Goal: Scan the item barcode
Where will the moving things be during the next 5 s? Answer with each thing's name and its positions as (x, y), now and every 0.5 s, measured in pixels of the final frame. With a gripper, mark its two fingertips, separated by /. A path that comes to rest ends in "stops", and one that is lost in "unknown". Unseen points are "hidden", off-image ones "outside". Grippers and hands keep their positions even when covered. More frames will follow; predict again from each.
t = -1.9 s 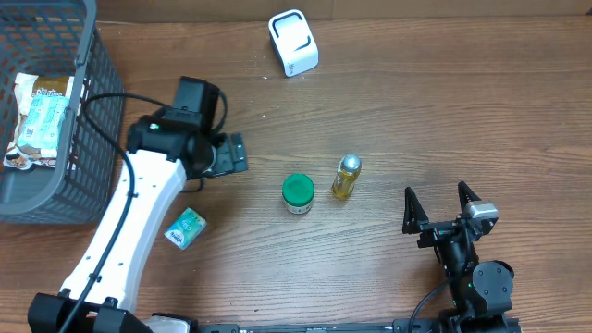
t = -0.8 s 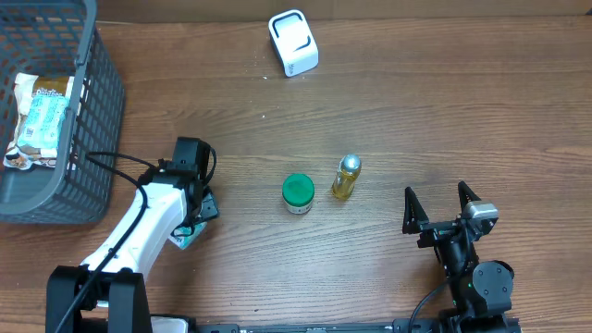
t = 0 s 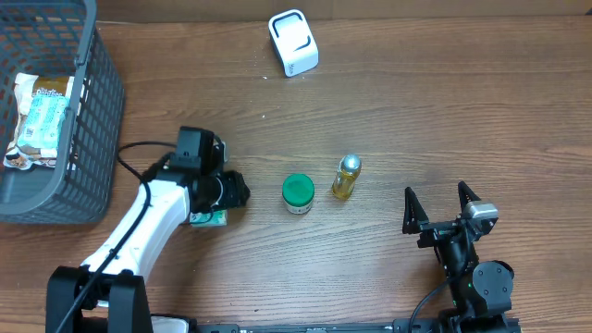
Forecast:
small teal tissue pack: (207, 215) (207, 215) (207, 215) (207, 214) (209, 208) (212, 200) (213, 198) (218, 195) (230, 189) (253, 177) (269, 171)
robot's left gripper: (227, 199)/(245, 194) (196, 221)/(216, 210) (211, 192)/(220, 187) (210, 204)/(210, 204) (198, 230)/(198, 230) (195, 189)/(196, 189) (206, 178)/(218, 174) (213, 198)/(227, 194) (227, 190)/(227, 190) (257, 178)/(257, 178) (274, 164)/(274, 164)

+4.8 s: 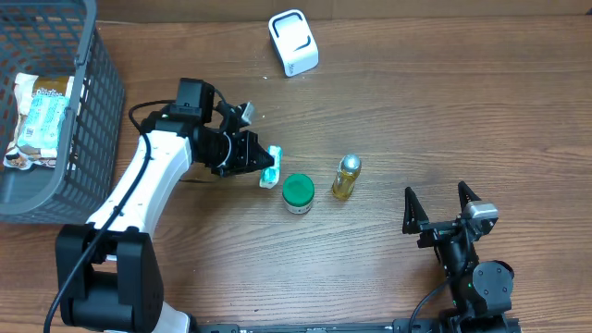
small teal tissue pack: (270, 166) (269, 178) (267, 190) (267, 196) (264, 198) stops
robot's left gripper: (272, 162)/(272, 162) (265, 167)/(265, 167) (262, 188)/(262, 188) (266, 192)/(266, 191) (259, 197)/(267, 193) (255, 199)/(271, 191) (245, 193)/(267, 184) (224, 152)/(255, 148) (199, 80)/(244, 84) (150, 44)/(209, 45) (86, 35)/(158, 30)

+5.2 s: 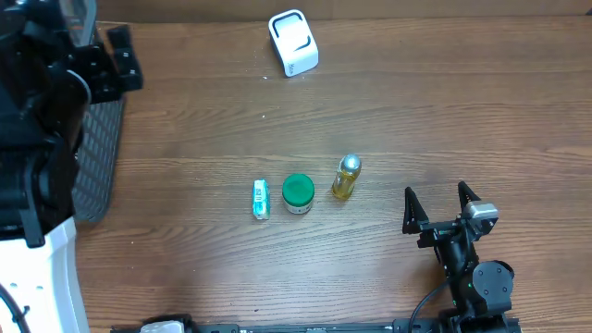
brown and cream snack pouch: hidden (41, 121) (41, 121) (41, 121) (41, 121) (41, 121) (41, 121) (42, 123) (25, 110) (16, 88) (90, 77)
robot's left gripper: (48, 47)/(121, 34) outside/(49, 47) outside/(59, 66) outside/(43, 99) (25, 120)/(72, 113) (30, 130)/(76, 123) (27, 131)/(73, 123) (41, 133)/(57, 130) (35, 121)/(43, 119) outside (52, 70)/(59, 68)

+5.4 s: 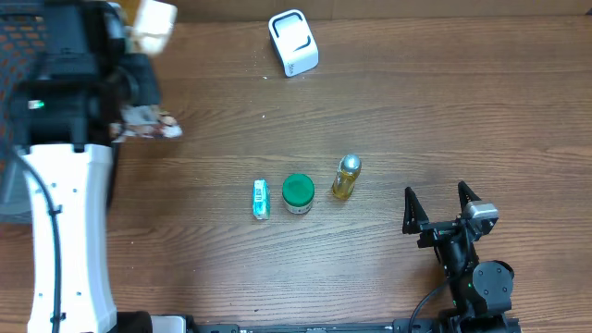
brown and cream snack pouch: (143, 69) (214, 133) (227, 166) (227, 176) stops
robot's left gripper: (143, 81)/(149, 79) (214, 146)/(219, 146) (223, 174)/(228, 173) (214, 183)/(245, 181) (213, 151)/(252, 149) (158, 68)/(210, 60) (77, 66)/(129, 44) (75, 71)/(127, 48) stops

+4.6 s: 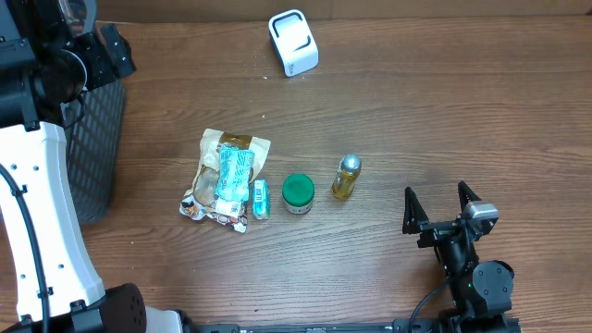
yellow bottle with silver cap: (346, 177) (346, 177) (346, 177) (346, 177) (346, 177) (346, 177) (346, 177) (353, 170) (361, 163) (354, 167) (347, 171)
robot's right gripper: (410, 189)/(456, 183) (409, 190)/(454, 184) (430, 188)/(475, 186) (408, 146)/(454, 154) (354, 140)/(387, 153) (328, 165)/(373, 176) (337, 167)/(367, 176) (347, 168)/(359, 172) (360, 149)/(374, 151) (365, 122)/(378, 123) (371, 172)/(377, 162)

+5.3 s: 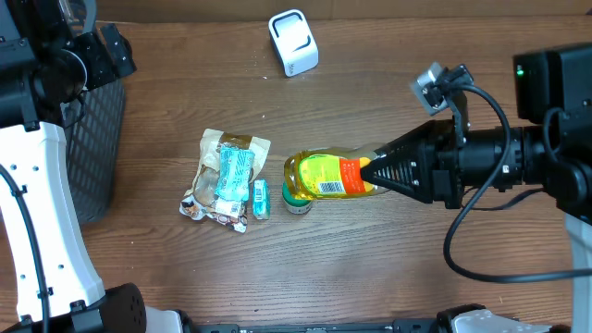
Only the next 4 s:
yellow bottle with silver cap: (342, 173) (304, 198) (298, 146) (300, 56) hidden hidden (298, 9) (361, 12) (434, 106)
robot's right gripper: (366, 170)/(372, 160) (322, 192)/(328, 180) (313, 137)/(324, 128) (305, 61)/(317, 50) (299, 16)/(308, 5) (296, 20)/(304, 10) (292, 24)/(301, 15) (349, 20)/(363, 15) (446, 108)/(459, 110)

